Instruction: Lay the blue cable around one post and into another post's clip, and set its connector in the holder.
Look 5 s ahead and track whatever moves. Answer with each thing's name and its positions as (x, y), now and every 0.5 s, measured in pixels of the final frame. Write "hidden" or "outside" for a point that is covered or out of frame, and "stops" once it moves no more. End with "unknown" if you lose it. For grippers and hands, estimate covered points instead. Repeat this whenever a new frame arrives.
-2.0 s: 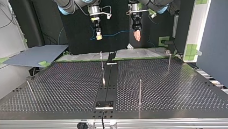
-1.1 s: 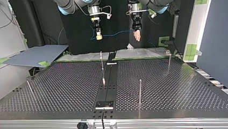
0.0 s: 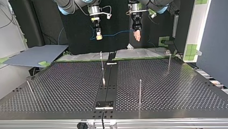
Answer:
blue cable: (122, 32) (122, 32) (122, 32) (122, 32) (122, 31) (122, 31) (121, 29) (121, 29) (121, 34) (120, 41) (121, 50)
robot's left gripper: (137, 35) (137, 35) (137, 35) (137, 35) (136, 33) (135, 32) (135, 32) (135, 33) (130, 35) (132, 44) (138, 55)
robot's right gripper: (99, 37) (99, 37) (99, 37) (99, 37) (99, 37) (99, 37) (100, 34) (100, 33) (100, 37) (98, 45) (92, 54)

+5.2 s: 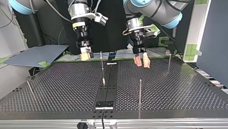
blue cable: (121, 54) (124, 62) (126, 71) (128, 79) (127, 85) (124, 83) (122, 82) (119, 83) (118, 83) stops
robot's left gripper: (141, 60) (157, 73) (168, 87) (170, 99) (160, 101) (154, 85) (149, 81) (148, 81) (150, 87) (150, 86) (149, 85)
robot's right gripper: (87, 56) (89, 62) (95, 68) (95, 74) (81, 84) (68, 92) (70, 87) (63, 83) (56, 77) (58, 69) (65, 57)

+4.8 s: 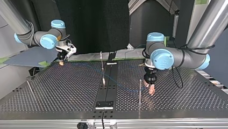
blue cable: (118, 83) (116, 81) (115, 78) (115, 74) (115, 73) (116, 73) (116, 72) (118, 70) (120, 68) (122, 68) (124, 68)
robot's right gripper: (64, 61) (67, 50) (65, 39) (61, 35) (61, 34) (64, 35) (65, 36) (72, 30) (74, 32) (76, 37) (75, 43)

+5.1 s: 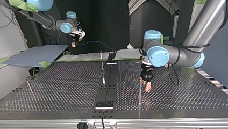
robot's left gripper: (146, 83) (144, 82) (146, 82) (146, 82) (147, 82) (145, 84) (145, 82) (146, 81) (156, 74) (167, 80) (158, 82)
robot's right gripper: (75, 44) (73, 48) (69, 53) (68, 56) stops

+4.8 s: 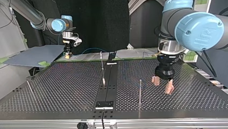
robot's left gripper: (162, 82) (153, 78) (153, 79) (154, 79) (157, 80) (157, 80) (157, 80) (162, 80) (168, 80) (157, 80) (137, 70)

